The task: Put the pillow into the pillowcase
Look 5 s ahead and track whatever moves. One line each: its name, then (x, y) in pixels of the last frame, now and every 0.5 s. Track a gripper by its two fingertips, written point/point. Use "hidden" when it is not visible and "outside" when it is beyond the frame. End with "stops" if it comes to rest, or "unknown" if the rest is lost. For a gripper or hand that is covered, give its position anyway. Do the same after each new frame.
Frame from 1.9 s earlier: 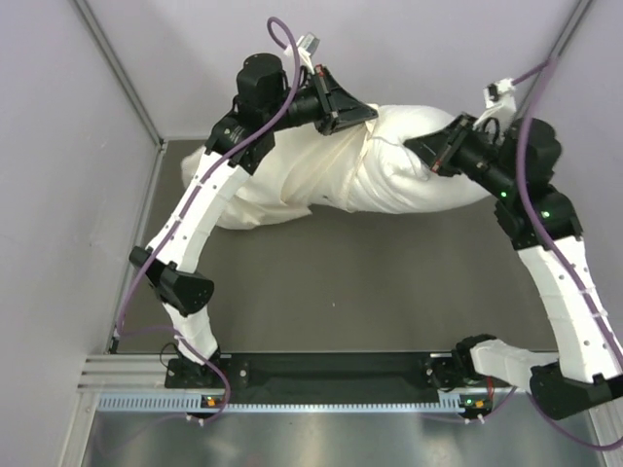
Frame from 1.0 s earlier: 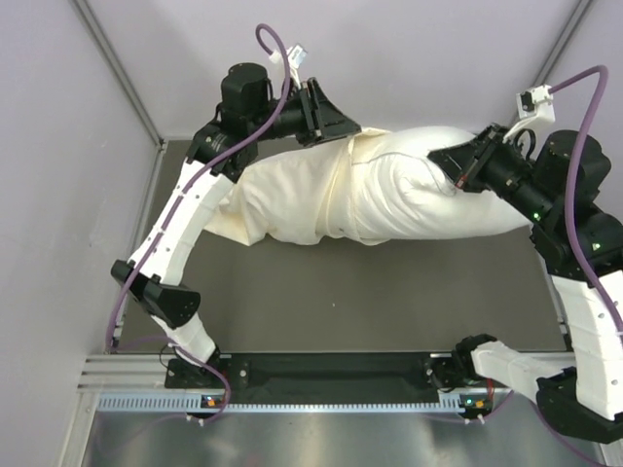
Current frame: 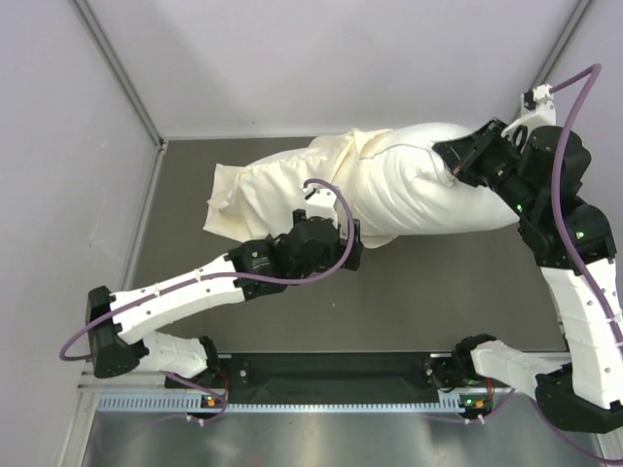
white pillow: (389, 185) (387, 184) (386, 190) (386, 211) (350, 207) (298, 195) (286, 199) (273, 207) (268, 222) (271, 233) (243, 218)
cream pillowcase: (290, 192) (289, 191) (293, 200) (303, 235) (268, 253) (244, 277) (237, 287) (235, 295) (235, 298) (234, 296) (225, 297)
robot's left gripper: (326, 238)/(361, 245) (344, 216)/(354, 217) (386, 207)/(386, 207) (367, 173)/(367, 173) (309, 176)/(309, 176) (275, 207)/(275, 207) (243, 239)/(243, 239) (236, 262)/(236, 262) (240, 246)/(240, 246) (269, 207)/(269, 207) (198, 218)/(198, 218)
robot's right gripper: (438, 145)/(439, 146) (435, 146)/(436, 146) (434, 143)/(435, 144) (420, 146)/(425, 147) (472, 167)/(513, 177) (478, 144)/(525, 159) (431, 142)/(461, 154) (361, 172)/(382, 177) (309, 235)/(325, 214) (294, 290)/(317, 263) (300, 260)/(330, 246)

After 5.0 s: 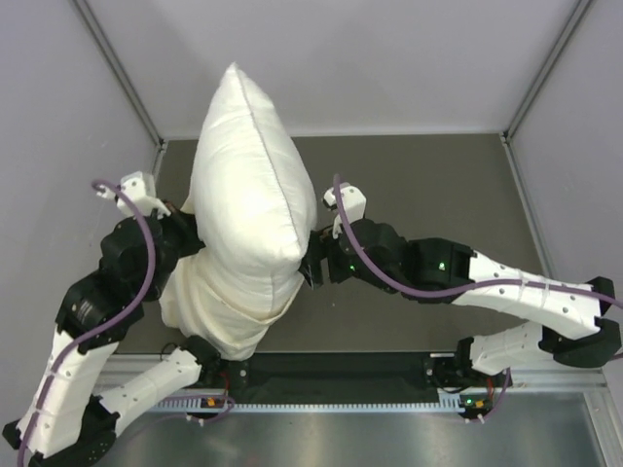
white pillow: (243, 218) (241, 220) (223, 221) (202, 221) (195, 223) (202, 218) (227, 204) (314, 125) (303, 144) (352, 131) (307, 141)
cream pillowcase: (226, 297) (217, 298) (202, 301) (196, 305) (196, 305) (197, 300) (214, 287) (370, 184) (298, 225) (356, 212) (285, 209)
robot's left gripper: (201, 216)/(201, 216) (164, 240)/(164, 240) (131, 259)/(131, 259) (120, 259)/(120, 259) (126, 256)/(126, 256) (118, 255)/(118, 255) (157, 244)/(157, 244) (257, 162)/(257, 162) (246, 139)/(246, 139) (293, 90)/(293, 90) (268, 144)/(268, 144)
robot's right gripper: (298, 263)/(328, 248) (309, 237)/(338, 230) (304, 220)/(330, 215) (269, 247)/(292, 235) (265, 250)/(288, 236) (272, 248)/(282, 243) (287, 209)/(287, 209) (381, 96)/(381, 96) (372, 139)/(372, 139) (420, 111)/(420, 111) (388, 102)/(388, 102)

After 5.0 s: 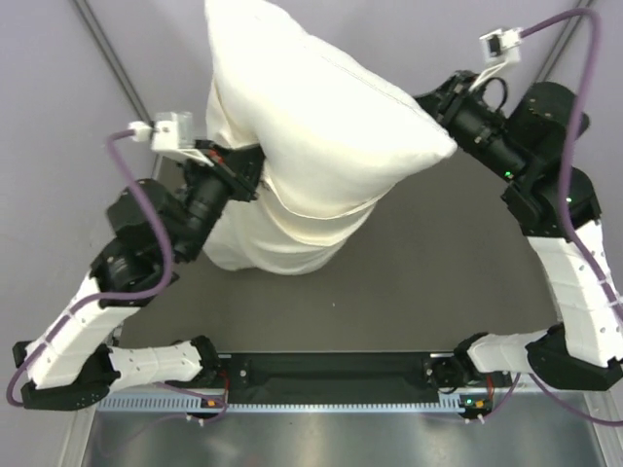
white pillow: (307, 141) (310, 159) (319, 164) (331, 161) (319, 173) (345, 187) (293, 221) (298, 241) (312, 245) (298, 243) (284, 230)
cream pillowcase: (284, 209) (290, 219) (305, 202) (326, 173) (317, 161) (347, 178) (293, 218) (299, 241) (315, 246) (303, 244) (290, 235)
robot's left gripper: (268, 144)/(268, 144) (295, 123)/(295, 123) (232, 133)/(232, 133) (266, 73)/(266, 73) (225, 97)/(225, 97) (233, 66)/(233, 66) (251, 59)/(251, 59) (394, 153)/(410, 158) (317, 199)/(346, 206) (281, 292)/(304, 294) (231, 245)/(255, 237)
robot's right gripper: (388, 101)/(388, 101) (416, 109)/(416, 109) (410, 75)/(410, 75) (420, 98)/(420, 98) (429, 47)/(429, 47) (461, 63)/(461, 63) (393, 191)/(393, 191) (427, 221)/(453, 230) (430, 227)/(462, 235) (400, 265)/(416, 268) (323, 299)/(345, 291)

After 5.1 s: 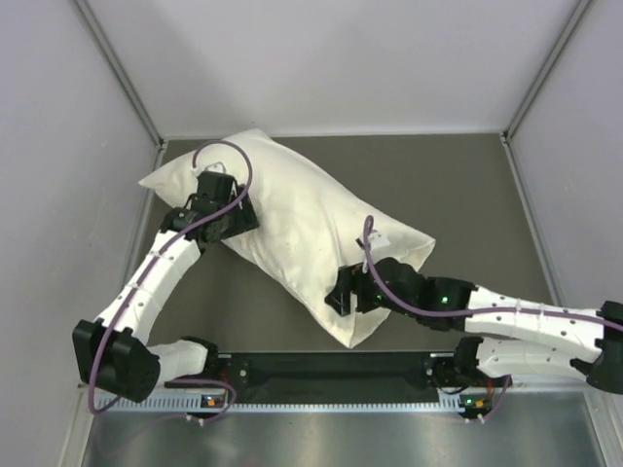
white pillow: (284, 226) (283, 226) (283, 226) (283, 226) (284, 226) (286, 224) (299, 214) (306, 211) (302, 213) (298, 231) (315, 220)
cream pillowcase: (290, 232) (290, 232) (289, 232) (289, 232) (290, 232) (292, 229) (305, 217) (311, 213) (307, 215) (301, 232) (317, 222)
robot's left gripper: (230, 232)/(256, 223) (251, 229)/(283, 229) (326, 252)/(361, 269) (249, 239)/(288, 239) (200, 247)/(232, 231) (178, 242)/(197, 215) (175, 231)/(191, 202) (179, 233)/(191, 203) (198, 200)/(198, 200) (118, 169)/(118, 169) (169, 203)/(180, 173)
robot's right gripper: (327, 297)/(351, 289) (380, 285)/(401, 284) (385, 287)/(411, 290) (365, 300)/(386, 294) (317, 354)/(339, 319) (329, 313)/(336, 302) (376, 254)/(377, 254) (400, 244)/(401, 243) (398, 242)/(399, 241) (421, 229)/(422, 228) (396, 174)/(419, 171)

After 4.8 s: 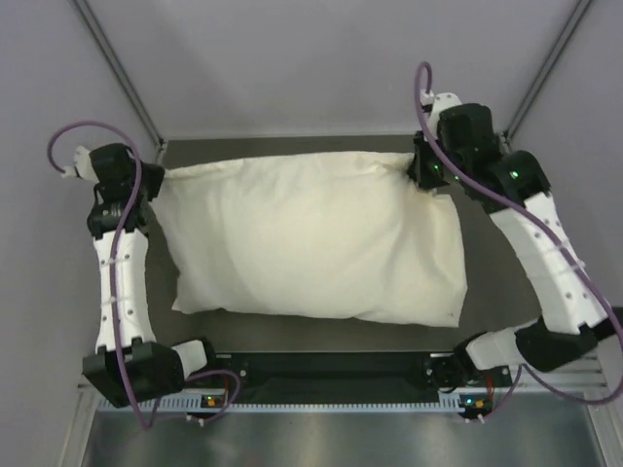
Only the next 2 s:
white pillow: (313, 236) (319, 187) (318, 211) stops
cream pillowcase: (315, 237) (321, 189) (319, 212) stops
robot's left gripper: (155, 172)/(157, 166) (147, 177)/(166, 146) (159, 202)/(189, 183) (161, 237)/(195, 223) (175, 246)/(208, 234)
robot's right gripper: (412, 172)/(413, 171) (400, 149)/(438, 151) (441, 178)/(481, 180) (459, 218)/(497, 223) (464, 233)/(501, 242)

